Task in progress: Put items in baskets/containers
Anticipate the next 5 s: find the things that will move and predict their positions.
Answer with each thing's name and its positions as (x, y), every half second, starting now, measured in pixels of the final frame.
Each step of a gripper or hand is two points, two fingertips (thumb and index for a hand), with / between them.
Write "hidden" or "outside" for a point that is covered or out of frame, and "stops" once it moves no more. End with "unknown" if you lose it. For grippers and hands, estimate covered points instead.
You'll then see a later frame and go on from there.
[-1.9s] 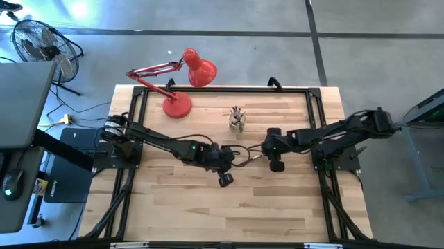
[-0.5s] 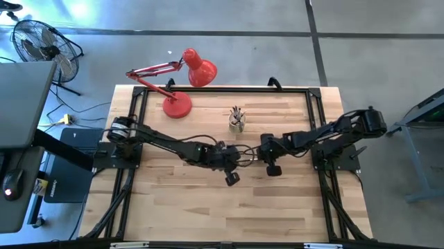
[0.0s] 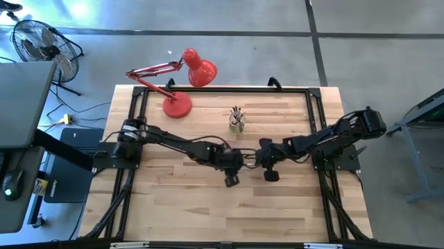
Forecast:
silver and black pen: (252, 159) (252, 159) (252, 159) (252, 159) hidden hidden (237, 157) (247, 143) (253, 135) (256, 136) (256, 138)
robot's left gripper: (235, 164)/(237, 170) (238, 162)/(239, 168) (236, 165)/(236, 172) (239, 170)/(239, 171) (239, 173)/(239, 173) (231, 172)/(231, 172) (237, 162)/(238, 163) (248, 147)/(248, 147) (256, 139)/(256, 139) (258, 141)/(258, 142) (258, 143)/(258, 143)
robot's right gripper: (255, 165)/(255, 165) (253, 169)/(253, 169) (252, 169)/(252, 169) (253, 170)/(253, 170) (254, 172)/(253, 169) (270, 170)/(270, 164) (257, 165)/(258, 160) (257, 147)/(257, 143) (262, 137)/(261, 133) (264, 132)/(263, 128) (263, 129)/(263, 126)

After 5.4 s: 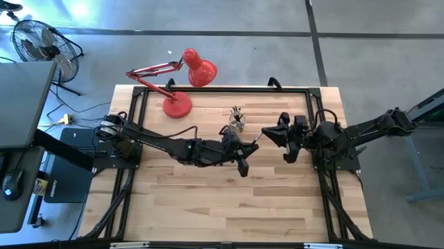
silver and black pen: (256, 140) (253, 141) (246, 138) (241, 134) (238, 126) hidden hidden hidden hidden (235, 118) (235, 119)
robot's left gripper: (258, 145)/(259, 146) (254, 145)/(256, 147) (241, 139)/(243, 141) (236, 138)/(237, 140) (215, 130)/(216, 132) (196, 134)/(197, 136) (192, 136)/(193, 138) (191, 137)/(191, 139) (193, 136)/(194, 138) (194, 135)/(195, 137) (196, 132)/(196, 134)
robot's right gripper: (263, 130)/(263, 130) (261, 134)/(261, 134) (259, 132)/(259, 132) (253, 127)/(253, 127) (249, 120)/(249, 120) (237, 107)/(237, 107) (232, 111)/(232, 111) (230, 118)/(232, 117) (232, 108)/(236, 104) (237, 105)/(241, 100) (242, 121)/(245, 116)

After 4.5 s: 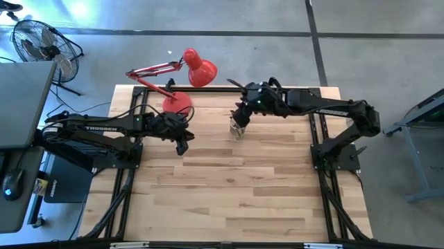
robot's left gripper: (194, 135)/(195, 137) (196, 132)/(196, 134) (195, 129)/(196, 131) (202, 138)/(202, 139) (200, 151)/(200, 151) (189, 149)/(189, 149) (179, 141)/(179, 141) (176, 145)/(176, 145) stops
robot's right gripper: (237, 105)/(241, 100) (242, 121)/(245, 116) (239, 136)/(241, 133) (249, 149)/(249, 149) (259, 156)/(259, 156) (270, 144)/(270, 144) (271, 142)/(271, 142) (271, 142)/(271, 142) (271, 142)/(271, 142) (275, 144)/(275, 144) (276, 150)/(276, 150)

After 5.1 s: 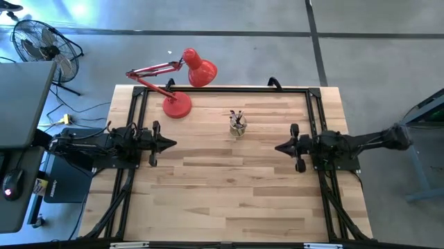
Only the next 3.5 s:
human hand: outside outside outside outside outside outside (0, 193)/(1, 181) (1, 184)/(9, 177)

